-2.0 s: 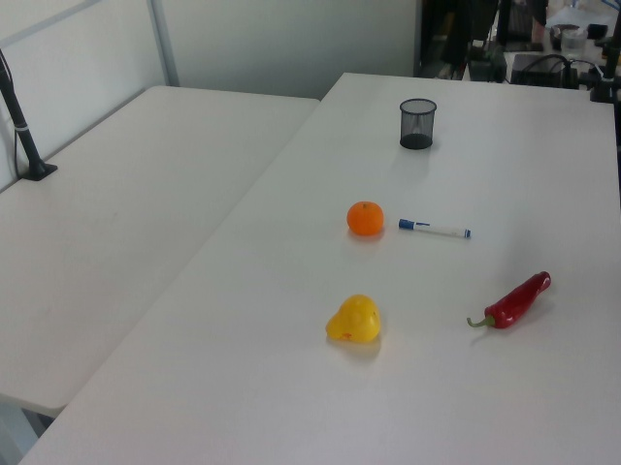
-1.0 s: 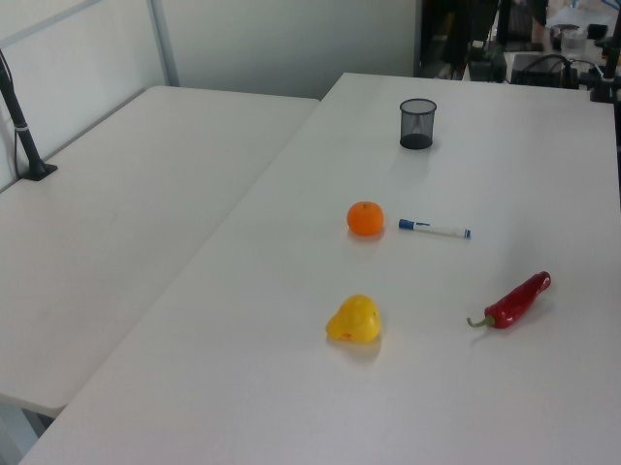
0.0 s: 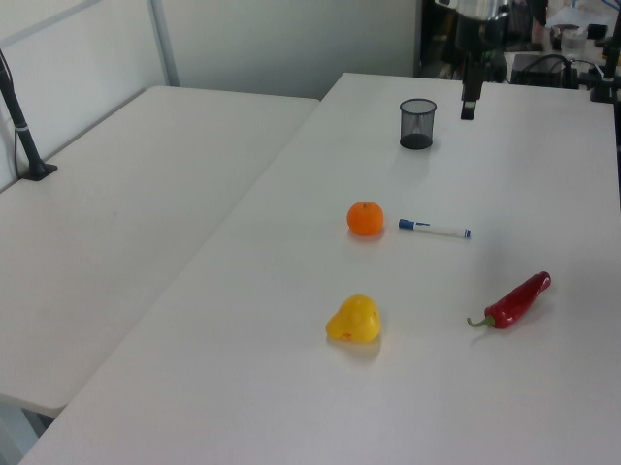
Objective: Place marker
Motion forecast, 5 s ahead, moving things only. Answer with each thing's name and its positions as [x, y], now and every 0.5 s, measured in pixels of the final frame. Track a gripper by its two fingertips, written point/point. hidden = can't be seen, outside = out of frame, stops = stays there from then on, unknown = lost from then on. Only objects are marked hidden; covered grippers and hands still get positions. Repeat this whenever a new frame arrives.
white marker with blue cap: [435, 229] [435, 229] [435, 229] [435, 229] [435, 228] [436, 228] [435, 226] [439, 201] [448, 136] [454, 89] [438, 49]
gripper: [466, 100]/[466, 118] [445, 138]/[442, 158] [432, 171]/[428, 191] [426, 201]/[421, 219] [425, 216]/[423, 227] [426, 223]/[424, 232] [425, 225]/[424, 230] [428, 201]/[427, 205] [439, 136]/[437, 140] [446, 83]/[443, 86] [431, 45]/[427, 48]

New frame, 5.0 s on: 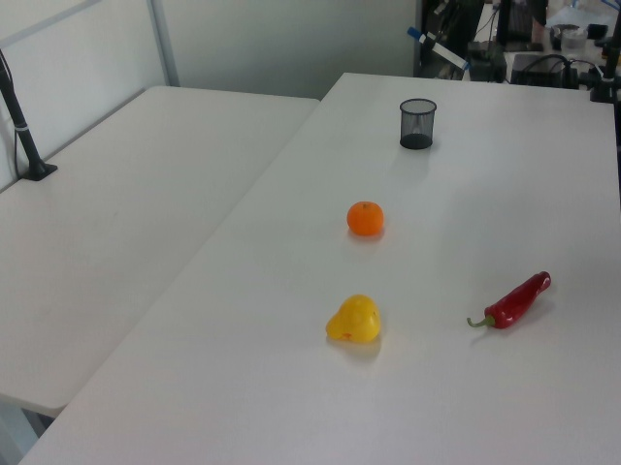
white marker with blue cap: [438, 48] [420, 43] [417, 53] [412, 75] [411, 95] [414, 112] [418, 117] stops
gripper: [431, 45]/[427, 47] [414, 36]/[410, 38] [413, 49]/[409, 51] [408, 69]/[404, 71] [408, 83]/[404, 85] [415, 81]/[400, 88] [433, 61]/[408, 71] [462, 48]/[436, 57] [492, 36]/[465, 46] [477, 55]/[455, 69] [468, 68]/[458, 85]

